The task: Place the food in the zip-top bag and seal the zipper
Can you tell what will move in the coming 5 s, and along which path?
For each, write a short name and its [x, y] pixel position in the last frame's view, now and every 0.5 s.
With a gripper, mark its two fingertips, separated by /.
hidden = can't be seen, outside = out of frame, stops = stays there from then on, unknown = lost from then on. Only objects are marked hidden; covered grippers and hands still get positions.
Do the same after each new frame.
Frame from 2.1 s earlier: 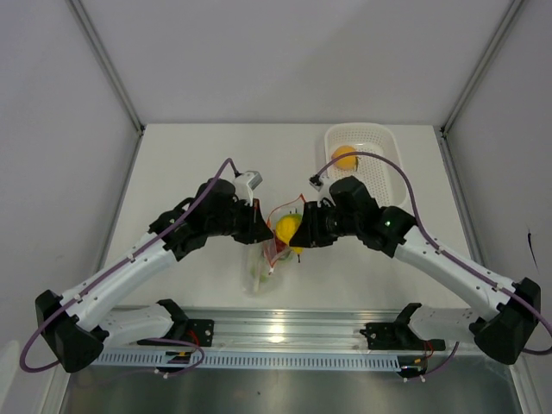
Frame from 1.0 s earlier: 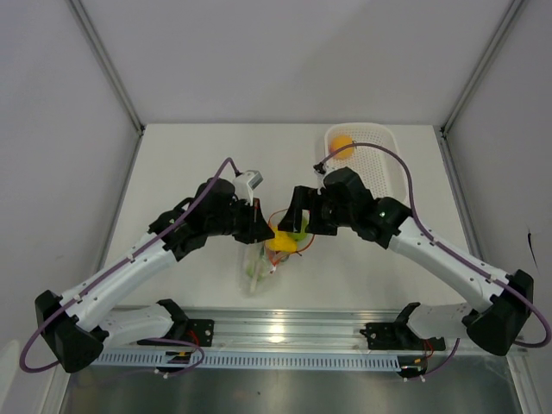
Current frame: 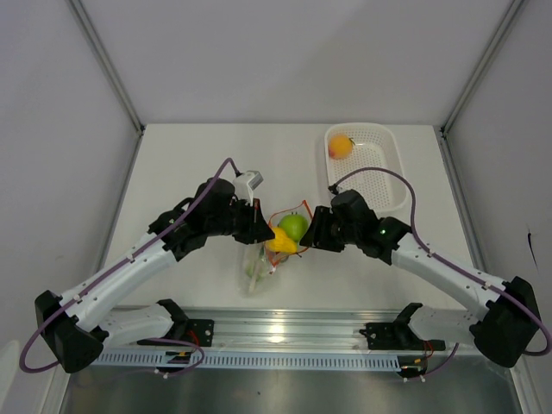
clear zip-top bag with red zipper: [276, 244] [280, 237] [288, 237] [290, 240] [288, 240] [284, 241] [284, 238] [285, 237] [284, 238] stops
yellow pear: [280, 241] [279, 236] [279, 237] [278, 238] [276, 236] [272, 238] [271, 235] [271, 234] [270, 235] [268, 237] [266, 240]
green apple: [292, 228] [289, 218] [288, 216] [292, 218] [291, 219] [285, 223] [288, 222] [289, 223] [289, 225] [287, 225] [284, 225]
pale green leafy vegetable: [259, 268] [276, 263] [296, 261] [298, 262] [295, 262] [292, 262] stops
robot's left gripper: [274, 235]/[274, 235] [270, 233]/[270, 233] [268, 249]/[268, 249] [267, 224]/[267, 224] [271, 219]/[271, 219] [265, 241]/[265, 241] [268, 232]/[268, 232] [268, 232]/[268, 232] [267, 229]/[267, 229] [270, 229]/[270, 229] [271, 230]/[271, 230]
robot's right gripper: [301, 242]/[312, 244] [300, 229]/[300, 229] [304, 237]/[304, 237] [306, 213]/[306, 213] [300, 215]/[300, 215] [297, 219]/[305, 219] [301, 170]/[327, 169] [337, 142]/[360, 152] [333, 137]/[352, 151] [331, 142]/[348, 156] [335, 147]/[349, 155]

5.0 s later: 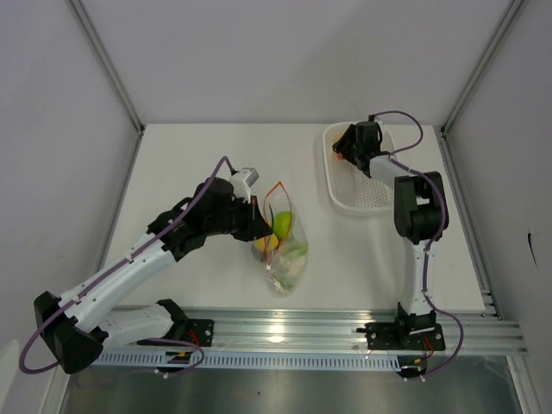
orange fruit with leaf: [343, 148] [316, 158] [299, 213] [278, 211] [278, 214] [283, 232] [289, 244] [290, 236] [285, 237] [281, 251] [286, 261]
pale green leafy vegetable: [291, 262] [290, 262] [290, 263] [291, 264] [283, 271] [282, 272] [281, 272] [286, 265] [288, 261] [287, 258] [293, 259]
robot's left gripper: [271, 230]/[271, 230] [269, 233]/[269, 233] [270, 234]/[270, 234] [267, 233]/[267, 233] [267, 231]/[267, 231] [267, 231]/[267, 231] [267, 231]/[267, 231] [267, 231]/[267, 231] [267, 226]/[267, 226] [274, 225]/[274, 225] [274, 245]/[274, 245]
robot's right gripper: [335, 147]/[349, 155] [308, 169]/[329, 171] [292, 228]/[310, 220] [273, 225]/[293, 216] [272, 226]/[292, 217] [279, 229]/[309, 217] [300, 224]/[329, 218] [306, 227]/[306, 227] [293, 201]/[293, 201] [284, 201]/[284, 201] [289, 220]/[289, 220]

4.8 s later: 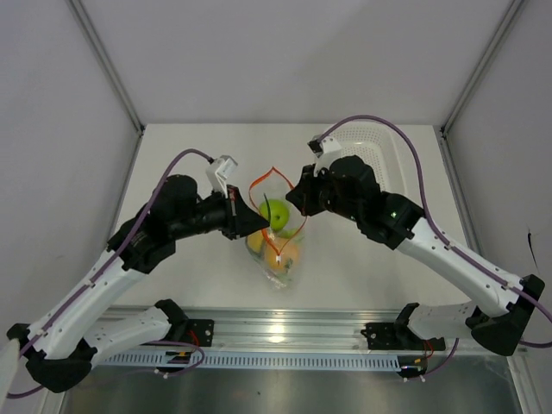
clear zip-top bag with red zipper: [276, 228] [285, 243] [276, 245] [285, 250] [285, 248] [287, 253] [288, 254] [288, 253] [284, 254] stops
yellow pear: [256, 239] [273, 251] [260, 253] [268, 253] [268, 252] [278, 246] [281, 244] [278, 247] [272, 255] [266, 262] [265, 263]
orange fruit with leaf: [281, 255] [289, 266] [282, 269] [291, 267] [287, 269] [280, 270] [276, 271] [277, 272] [284, 272] [290, 272] [293, 272]
green apple: [273, 215] [283, 229] [275, 230] [281, 232] [286, 235] [296, 240] [299, 242] [295, 241] [283, 241] [272, 240] [269, 239]
pale green leafy vegetable: [287, 253] [298, 264] [285, 266] [291, 272] [283, 276] [281, 274] [282, 272] [284, 272] [287, 273] [291, 273] [292, 273]
robot's left gripper: [270, 222]/[270, 222] [276, 237]/[276, 237] [273, 239]/[273, 239] [276, 239]/[276, 239] [280, 237]/[280, 237] [280, 237]/[280, 237] [279, 239]/[279, 239] [277, 242]/[277, 242] [277, 244]/[277, 244] [277, 252]/[277, 252] [282, 246]/[282, 246]
robot's right gripper: [287, 196]/[287, 196] [287, 220]/[287, 220] [286, 213]/[286, 213] [276, 204]/[298, 197] [307, 241]/[333, 228] [293, 281]/[314, 263] [299, 268]/[323, 251] [297, 255]/[321, 245] [305, 229]/[310, 228] [266, 202]/[269, 200] [269, 201]/[292, 186]

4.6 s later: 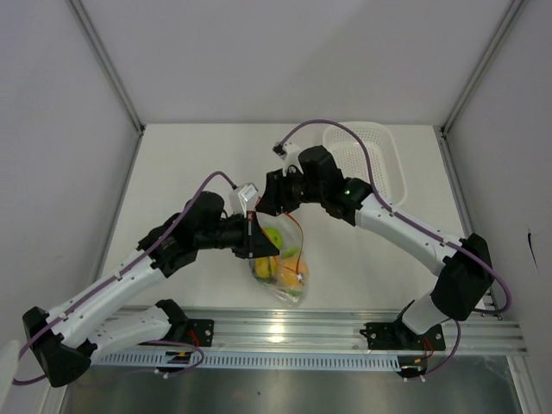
clear zip-top bag with red zipper: [279, 256] [280, 253] [280, 251] [280, 250] [281, 250] [292, 256] [296, 257] stops
yellow pear: [264, 265] [266, 262] [267, 260] [267, 260] [268, 262] [279, 272] [282, 273] [281, 273] [282, 272] [284, 269] [282, 266]
orange fruit with leaf: [292, 273] [293, 271] [293, 270] [292, 270] [293, 268] [309, 269] [311, 269] [311, 269] [312, 268] [313, 265] [311, 259]
green apple: [268, 240] [270, 239] [271, 238] [271, 238] [271, 239] [276, 249] [279, 248] [279, 248] [280, 247] stops
pale green leafy vegetable: [292, 273] [292, 273] [292, 273] [293, 272] [296, 271] [311, 266] [313, 267] stops
robot's left gripper: [279, 251]/[279, 251] [283, 245]/[283, 245] [283, 244]/[283, 244] [283, 243]/[283, 243] [265, 238]/[276, 241] [260, 211]/[274, 239] [303, 217]/[302, 256] [323, 226]/[314, 263] [320, 238]/[311, 269] [312, 240]/[311, 249] [306, 243]/[306, 243]
robot's right gripper: [257, 208]/[267, 203] [284, 204]/[307, 186] [292, 272]/[306, 252] [292, 270]/[294, 268] [302, 259]/[303, 258] [312, 254]/[313, 253] [312, 254]/[313, 252] [313, 252]/[314, 250] [314, 250]/[315, 249] [316, 249]/[317, 247] [310, 251]/[321, 237]

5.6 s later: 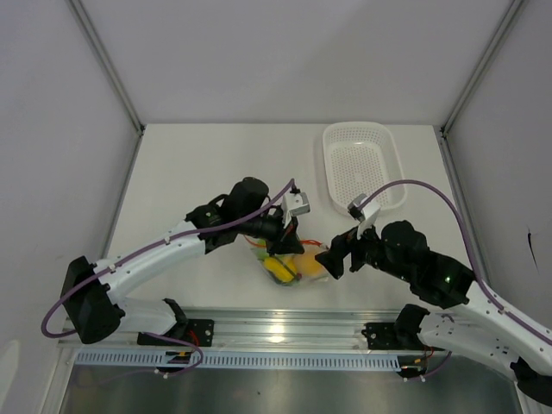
clear zip-top bag with red zipper: [290, 260] [289, 264] [288, 266] [286, 267] [284, 269] [284, 268] [284, 268] [283, 269] [283, 270] stops
yellow pear: [279, 268] [278, 273] [278, 276] [279, 279] [280, 282] [279, 282] [279, 282] [279, 282] [281, 281] [281, 283] [282, 286]
orange fruit with leaf: [309, 262] [307, 268] [307, 271] [308, 272] stops
green apple: [274, 245] [274, 248] [273, 252] [272, 257] [269, 264] [268, 262] [268, 261] [268, 262] [268, 262] [268, 264] [268, 268]
robot's left gripper: [304, 251]/[304, 251] [302, 255]/[302, 255] [302, 257]/[302, 257] [299, 259]/[299, 260] [299, 237]/[301, 249] [310, 242]/[310, 253] [318, 246]/[318, 255] [319, 249]/[319, 254] [318, 253]/[318, 253] [316, 251]/[316, 251] [311, 255]/[311, 255]
robot's right gripper: [315, 256]/[337, 238] [314, 259]/[319, 252] [307, 257]/[310, 254] [311, 256]/[311, 256] [306, 258]/[306, 258] [306, 262]/[306, 262] [306, 262]/[306, 262] [307, 261]/[307, 261] [308, 260]/[308, 260] [314, 257]/[314, 257] [313, 260]/[313, 260]

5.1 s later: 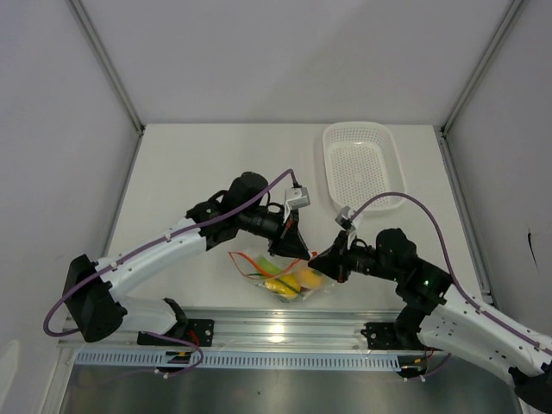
orange fruit with leaf: [310, 276] [307, 277] [306, 278] [305, 278] [305, 278] [305, 278] [305, 278] [307, 275] [312, 272] [311, 269] [301, 266]
robot's left gripper: [310, 256]/[310, 256] [310, 256]/[310, 256] [311, 254]/[311, 256] [311, 250]/[312, 257] [314, 248]/[315, 253] [314, 249]/[314, 255] [313, 250]/[314, 256] [313, 254]/[313, 254] [309, 254]/[309, 255] [290, 247]/[290, 247] [278, 250]/[279, 251]
robot's right gripper: [308, 263]/[308, 263] [301, 268]/[301, 267] [301, 265]/[301, 265] [301, 265]/[301, 265] [302, 266]/[302, 266] [302, 266]/[302, 266] [302, 265]/[302, 265] [305, 261]/[305, 261] [315, 253]/[315, 253] [322, 248]/[322, 248] [315, 252]/[319, 248]

